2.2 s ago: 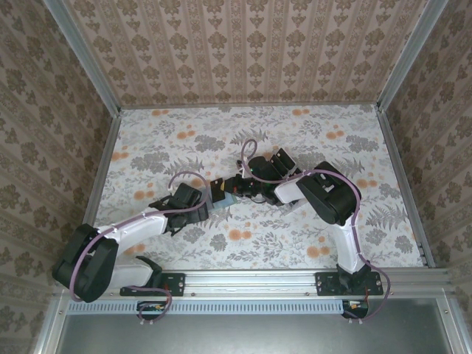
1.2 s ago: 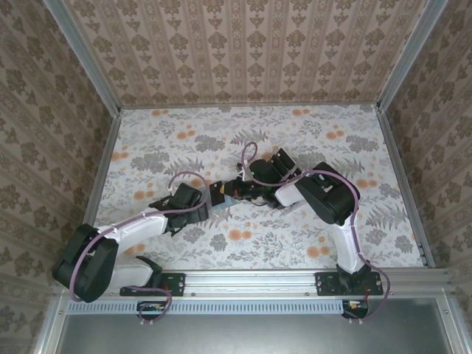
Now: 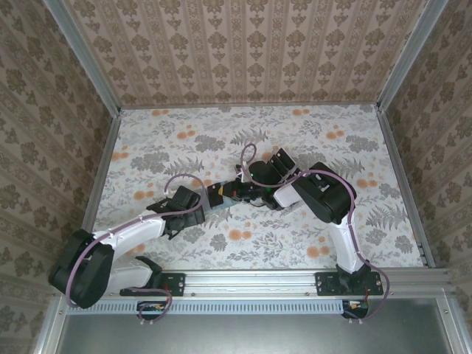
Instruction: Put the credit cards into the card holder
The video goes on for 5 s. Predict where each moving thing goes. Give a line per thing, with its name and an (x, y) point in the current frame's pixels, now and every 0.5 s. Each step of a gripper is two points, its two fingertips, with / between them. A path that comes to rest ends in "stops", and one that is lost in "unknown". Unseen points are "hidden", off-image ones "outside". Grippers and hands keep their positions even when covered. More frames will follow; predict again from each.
black credit card: (215, 195) (214, 196) (212, 197) (210, 198) (209, 199) (209, 199) (209, 200) (210, 200) (209, 200) (205, 201) (204, 201)
robot's left gripper: (171, 220)/(196, 214) (171, 220)/(196, 214) (171, 220)/(196, 214) (166, 214)/(191, 206) (157, 216)/(182, 207) (159, 217)/(184, 209) (161, 215)/(186, 207) stops
robot's right gripper: (219, 192)/(220, 193) (218, 195)/(219, 195) (216, 195)/(216, 196) (214, 196)/(214, 196) (213, 197)/(214, 197) (208, 195)/(213, 197) (213, 193)/(222, 194) (218, 189)/(219, 189) (217, 196)/(218, 196) (211, 199)/(212, 199) (210, 198)/(211, 198)

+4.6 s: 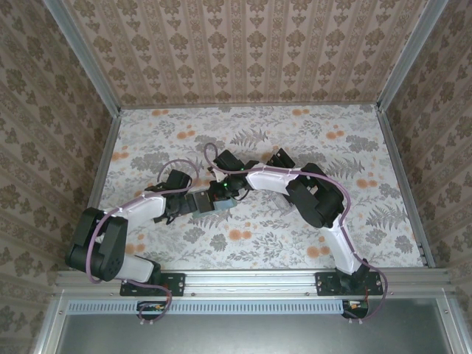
robot's left gripper: (162, 213)/(187, 206) (162, 211)/(186, 203) (160, 208)/(185, 199) (161, 209)/(185, 201) (161, 209)/(185, 201) (162, 207)/(186, 198) (160, 194)/(184, 184) (164, 198)/(188, 188) (181, 200)/(205, 196) (187, 202)/(212, 199) (188, 203)/(213, 201)
robot's right gripper: (210, 199)/(211, 199) (211, 196)/(212, 196) (212, 196)/(213, 196) (211, 198)/(212, 198) (207, 198)/(208, 198) (203, 193)/(209, 192) (210, 186)/(220, 183) (216, 195)/(226, 192) (209, 195)/(219, 195) stops

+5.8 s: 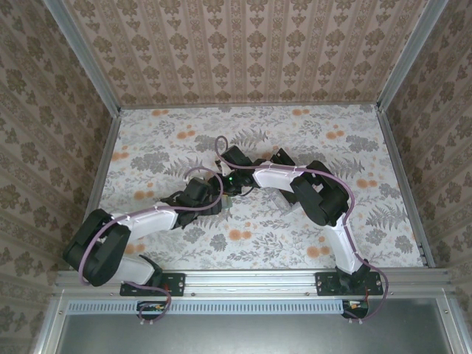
pale green card holder with clear sleeves: (209, 201) (209, 201) (209, 201) (209, 202) (208, 202) (208, 202) (208, 201) (204, 199) (201, 197) stops
robot's left gripper: (190, 202)/(215, 201) (186, 206)/(211, 204) (185, 207)/(210, 205) (185, 207)/(209, 205) (184, 207)/(209, 204) (184, 207)/(209, 204) (178, 204)/(202, 199) (172, 210)/(196, 203) (176, 208)/(200, 203) stops

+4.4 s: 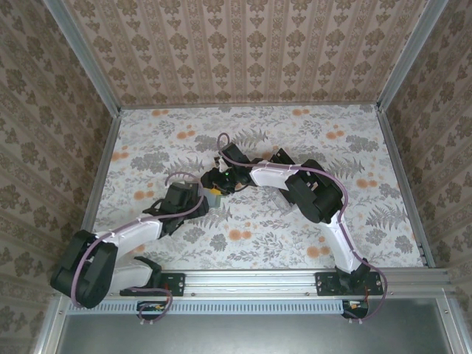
pale green card holder with clear sleeves: (200, 196) (200, 196) (202, 196) (204, 196) (210, 194) (220, 193) stops
black credit card: (191, 194) (191, 194) (193, 194) (194, 194) (201, 194) (210, 194) stops
robot's left gripper: (179, 208)/(202, 203) (177, 206)/(200, 201) (173, 205)/(196, 198) (168, 205)/(192, 196) (172, 197)/(195, 189) (191, 193)/(214, 189) (192, 193)/(216, 191) (188, 196)/(213, 193) (189, 196)/(214, 193) (191, 196)/(215, 193) (191, 200)/(215, 198)
robot's right gripper: (201, 188)/(210, 191) (202, 188)/(212, 192) (206, 183)/(216, 187) (214, 191)/(225, 192) (230, 192)/(241, 190) (233, 182)/(245, 181) (228, 178)/(238, 178) (226, 182)/(235, 182) (220, 188)/(229, 188) (217, 189)/(226, 190) (216, 189)/(225, 189)

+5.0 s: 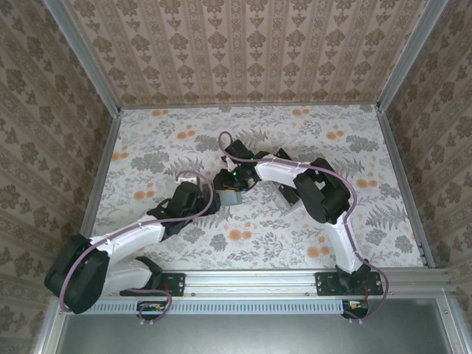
robot's left gripper: (191, 200)/(215, 198) (196, 199)/(220, 198) (195, 200)/(219, 199) (193, 201)/(217, 200) (193, 201)/(217, 199) (193, 201)/(217, 199) (187, 201)/(211, 198) (173, 202)/(196, 195) (173, 207)/(197, 200) (174, 200)/(198, 193) (175, 199)/(200, 193)
robot's right gripper: (216, 189)/(225, 189) (215, 188)/(225, 189) (215, 188)/(224, 189) (215, 186)/(225, 188) (220, 188)/(230, 190) (220, 189)/(230, 192) (214, 188)/(224, 191) (198, 188)/(209, 191) (196, 183)/(207, 185) (253, 167)/(264, 166) (272, 172)/(279, 169)

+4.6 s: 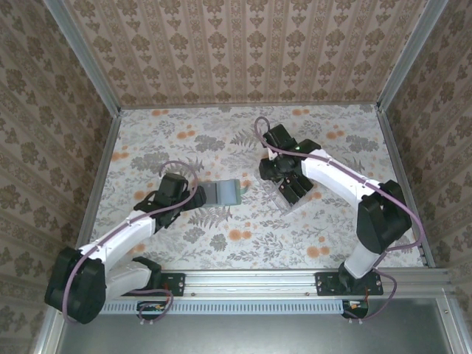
black credit card: (276, 176) (276, 176) (276, 176) (276, 176) (276, 176) (274, 173) (251, 164) (218, 185) (224, 190) (227, 190) (228, 189)
robot's left gripper: (175, 199)/(199, 193) (175, 199)/(200, 193) (176, 199)/(200, 193) (176, 199)/(200, 193) (176, 199)/(200, 194) (176, 199)/(201, 194) (172, 204)/(196, 198) (169, 204)/(194, 198) (169, 204)/(194, 199) (176, 199)/(200, 195) (188, 193)/(212, 191)
robot's right gripper: (264, 173)/(272, 171) (272, 172)/(279, 169) (273, 170)/(276, 169) (270, 173)/(272, 172) (270, 172)/(273, 170) (271, 170)/(271, 170) (253, 159)/(254, 159) (218, 187)/(218, 187) (226, 189)/(227, 189) (231, 186)/(231, 186) (231, 187)/(231, 187)

